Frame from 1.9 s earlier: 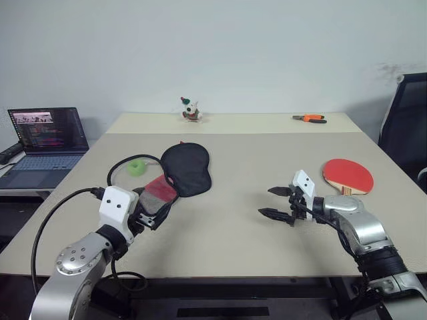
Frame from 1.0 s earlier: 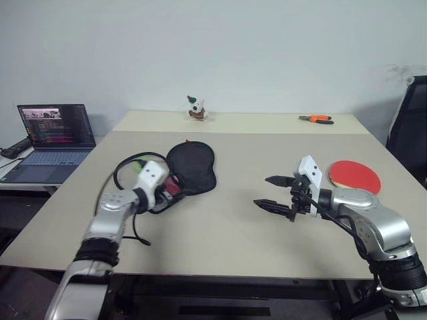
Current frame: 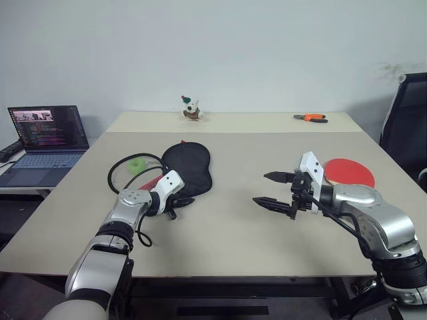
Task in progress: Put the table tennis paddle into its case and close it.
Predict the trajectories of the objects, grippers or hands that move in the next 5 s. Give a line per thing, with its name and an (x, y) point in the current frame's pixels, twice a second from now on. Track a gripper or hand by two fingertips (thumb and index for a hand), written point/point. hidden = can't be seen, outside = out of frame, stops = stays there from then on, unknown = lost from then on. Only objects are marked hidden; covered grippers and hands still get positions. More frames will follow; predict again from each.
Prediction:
red and black paddle case: (164, 175) (175, 179) (171, 179) (173, 179) (173, 179) (175, 181) (208, 192) stops
green ring zipper pull: (137, 167) (144, 166) (141, 167) (142, 167) (142, 167) (144, 169) (181, 169) stops
left gripper: (187, 193)/(195, 199) (217, 207)/(222, 212) (230, 205)/(234, 210) (206, 195)/(216, 207) (202, 193)/(211, 203) (204, 199)/(209, 203) (224, 215)/(228, 221) (208, 196)/(213, 207) (185, 186)/(193, 196) (173, 183)/(183, 191) (176, 181)/(185, 190)
right gripper: (264, 175)/(252, 199) (268, 172)/(256, 195) (273, 175)/(260, 197) (270, 174)/(257, 196) (269, 173)/(257, 196) (270, 173)/(258, 196) (271, 172)/(258, 194) (269, 170)/(254, 186) (263, 170)/(246, 187) (247, 177)/(233, 193) (236, 184)/(232, 188)

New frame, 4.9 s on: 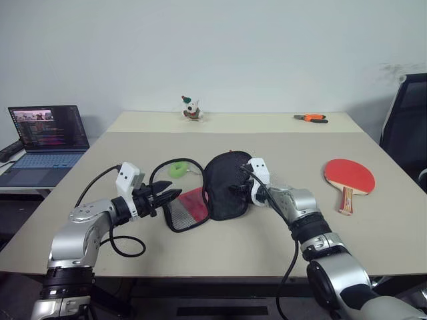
red table tennis paddle: (349, 180) (349, 180) (349, 180) (349, 180) (349, 180) (349, 180) (348, 180) (344, 178) (313, 168) (277, 171) (265, 178)
red and black paddle case: (205, 189) (221, 187) (235, 185) (243, 187) (245, 190) (245, 190) (245, 190) (245, 190) (242, 190) stops
green ring zipper pull: (178, 169) (190, 169) (202, 169) (210, 169) stops
left gripper: (173, 183)/(182, 191) (187, 176)/(196, 185) (196, 171)/(204, 181) (197, 169)/(205, 179) (201, 172)/(208, 183) (212, 175)/(217, 187) (217, 172)/(222, 185) (215, 172)/(221, 184) (207, 173)/(213, 185) (201, 175)/(206, 187) (195, 176)/(201, 187)
right gripper: (232, 185)/(228, 188) (253, 183)/(249, 186) (270, 182)/(266, 186) (277, 184)/(272, 190) (296, 175)/(288, 185) (329, 163)/(318, 179) (340, 179)/(330, 190) (339, 186)/(332, 191) (316, 181)/(310, 184) (284, 185)/(277, 188) (272, 185)/(263, 191)

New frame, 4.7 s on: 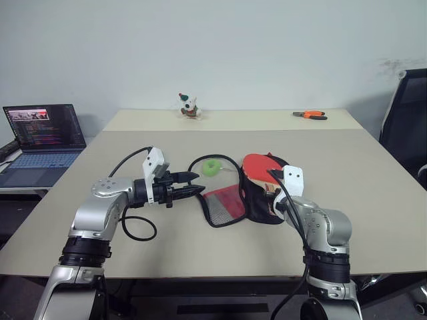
red table tennis paddle: (265, 177) (265, 178) (265, 180) (265, 181) (265, 181) (265, 181) (265, 181) (265, 181) (265, 181) (253, 184) (237, 189)
red and black paddle case: (241, 189) (241, 189) (241, 189) (241, 189) (244, 189) (246, 189) (266, 179) (267, 183) (268, 185) (255, 189) (240, 194)
green ring zipper pull: (212, 169) (212, 169) (212, 169) (212, 169) (212, 169) (214, 167) hidden hidden (214, 167) (210, 168) (204, 170)
left gripper: (199, 175)/(206, 187) (192, 176)/(198, 186) (184, 177)/(190, 185) (178, 179)/(181, 183) (179, 186)/(181, 188) (202, 187)/(204, 189) (256, 151)/(258, 153) (237, 157)/(239, 159) (208, 160)/(210, 162) (202, 170)/(204, 172) (196, 181)/(198, 183)
right gripper: (272, 191)/(266, 193) (272, 182)/(261, 189) (272, 173)/(256, 185) (274, 163)/(256, 181) (279, 168)/(266, 191) (282, 172)/(269, 194) (298, 167)/(283, 187) (291, 177)/(280, 190) (280, 189)/(276, 193) (268, 193)/(264, 197) (254, 196)/(251, 201)

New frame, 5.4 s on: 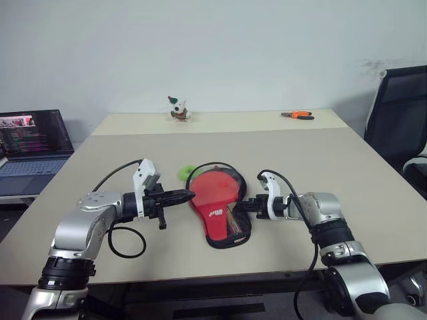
red table tennis paddle: (218, 198) (228, 207) (232, 211) (230, 212) stops
red and black paddle case: (220, 203) (229, 215) (232, 221) (231, 222) stops
green ring zipper pull: (189, 173) (193, 178) (194, 181) (194, 181) (194, 181) (194, 181) (196, 180) (198, 180) (196, 179) (198, 171) hidden
left gripper: (193, 193)/(195, 195) (194, 197)/(196, 200) (197, 200)/(199, 203) (196, 201)/(198, 204) (192, 198)/(194, 200) (172, 176)/(184, 184) (184, 177)/(199, 187) (191, 180)/(202, 189) (193, 181)/(199, 187) (195, 173)/(199, 178) (207, 168)/(209, 172)
right gripper: (238, 203)/(236, 207) (245, 217)/(243, 221) (248, 224)/(245, 229) (246, 225)/(244, 230) (256, 205)/(240, 217) (238, 196)/(221, 211) (232, 197)/(215, 212) (232, 203)/(214, 218) (231, 211)/(214, 227) (233, 215)/(216, 234) (232, 222)/(215, 242)

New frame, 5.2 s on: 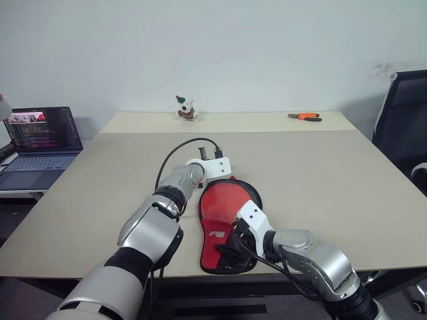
green ring zipper pull: hidden (241, 163) (266, 169) (277, 176) (264, 174) (250, 172) (250, 172) (250, 172) (250, 172) (247, 171) (246, 171)
white handheld controller: (3, 109) (16, 117) (20, 132) (15, 153) hidden hidden hidden hidden hidden hidden hidden
left gripper: (212, 167)/(215, 170) (241, 165)/(244, 168) (263, 169)/(266, 172) (271, 173)/(274, 177) (242, 162)/(251, 169) (214, 150)/(228, 161) (220, 170)/(232, 179) (226, 181)/(238, 192) (223, 185)/(235, 197) (219, 188)/(231, 199) (217, 192)/(230, 204)
right gripper: (232, 225)/(215, 246) (233, 228)/(216, 248) (233, 228)/(216, 249) (233, 227)/(217, 248) (237, 223)/(222, 246) (241, 220)/(228, 244) (255, 198)/(243, 216) (269, 176)/(256, 188) (258, 159)/(247, 173) (249, 166)/(239, 178) (246, 170)/(240, 178)
human hand: outside (16, 111)/(27, 109) (24, 129)/(41, 127) (17, 150)/(43, 148) outside outside outside outside outside outside outside

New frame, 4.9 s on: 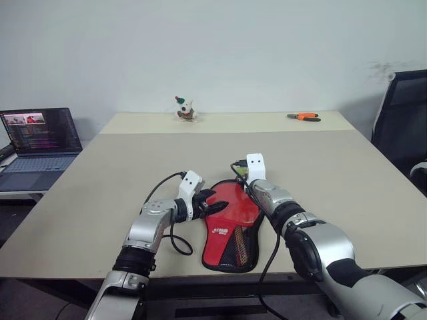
left gripper: (216, 191)/(229, 203) (220, 195)/(233, 206) (216, 194)/(230, 206) (212, 194)/(226, 205) (207, 195)/(221, 206) (205, 197)/(219, 208) (198, 187)/(212, 196) (188, 176)/(203, 184) (186, 179)/(198, 188) (185, 182)/(195, 193) (184, 183)/(192, 197)
right gripper: (243, 171)/(238, 177) (258, 169)/(252, 182) (255, 168)/(248, 179) (252, 168)/(244, 176) (248, 168)/(240, 174) (246, 169)/(239, 173) (256, 178)/(248, 181) (273, 188)/(263, 191) (264, 185)/(253, 187) (250, 186)/(242, 187) (249, 185)/(242, 181)

